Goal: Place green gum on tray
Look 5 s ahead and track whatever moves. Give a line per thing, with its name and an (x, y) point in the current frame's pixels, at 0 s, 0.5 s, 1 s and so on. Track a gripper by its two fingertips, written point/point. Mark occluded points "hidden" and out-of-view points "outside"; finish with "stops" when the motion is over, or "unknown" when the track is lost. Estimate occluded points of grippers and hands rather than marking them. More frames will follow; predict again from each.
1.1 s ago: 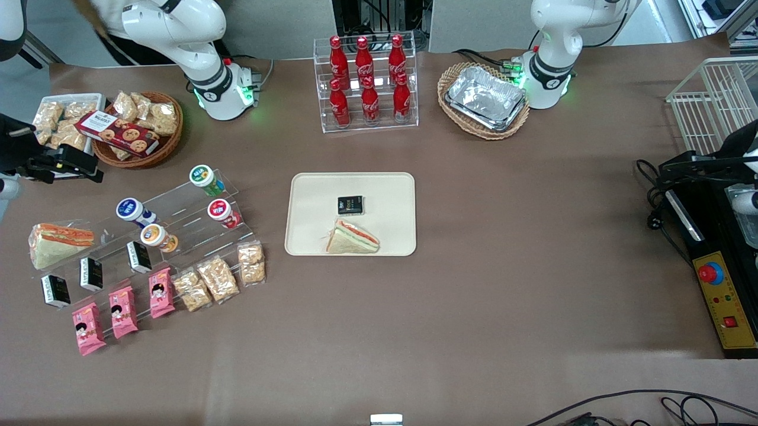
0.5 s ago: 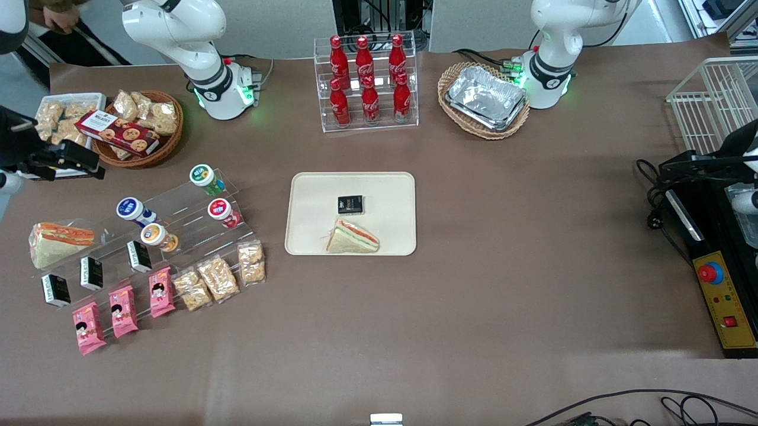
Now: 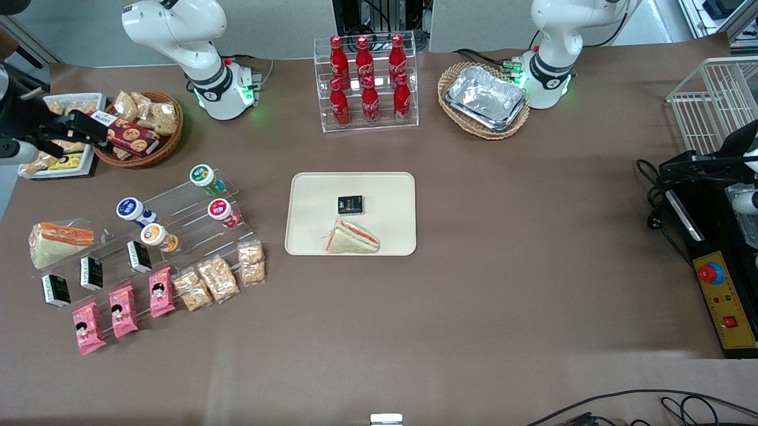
green gum bottle: (206, 180) (206, 180) (206, 180) (206, 180) (206, 180) (206, 180) (206, 180) (206, 180) (204, 173) (198, 159) (194, 146)
gripper: (66, 155)/(112, 151) (83, 134)/(126, 131) (131, 142)/(170, 139) (166, 161)/(202, 160) (177, 174)/(212, 173) (183, 178)/(216, 177) (187, 179)/(219, 179) (192, 181)/(217, 180) (196, 181)/(215, 181) (184, 170)/(205, 169) (182, 143)/(206, 144)

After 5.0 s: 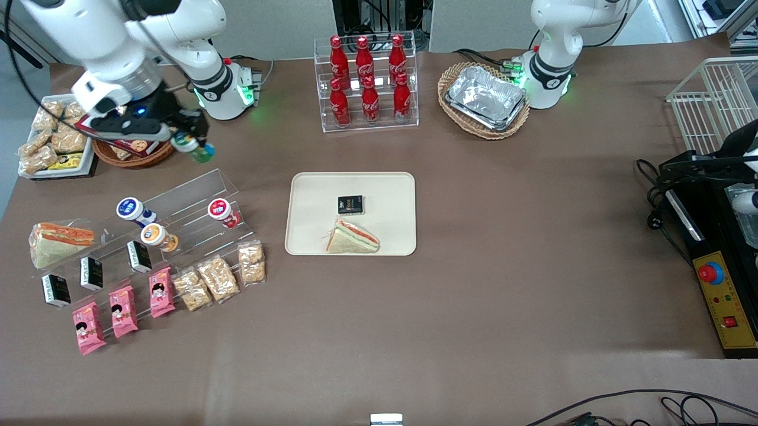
green gum bottle: (193, 146) (226, 146) (255, 151) (280, 165) (302, 178) (306, 179) (309, 181) stops
gripper: (181, 144)/(205, 144) (225, 129)/(248, 133) (252, 148)/(273, 153) (280, 175)/(298, 179) (291, 173)/(309, 178) (298, 175)/(315, 179) (300, 178)/(316, 182) (302, 184)/(318, 188) (294, 183)/(319, 190) (284, 177)/(312, 187) (242, 121)/(280, 128)

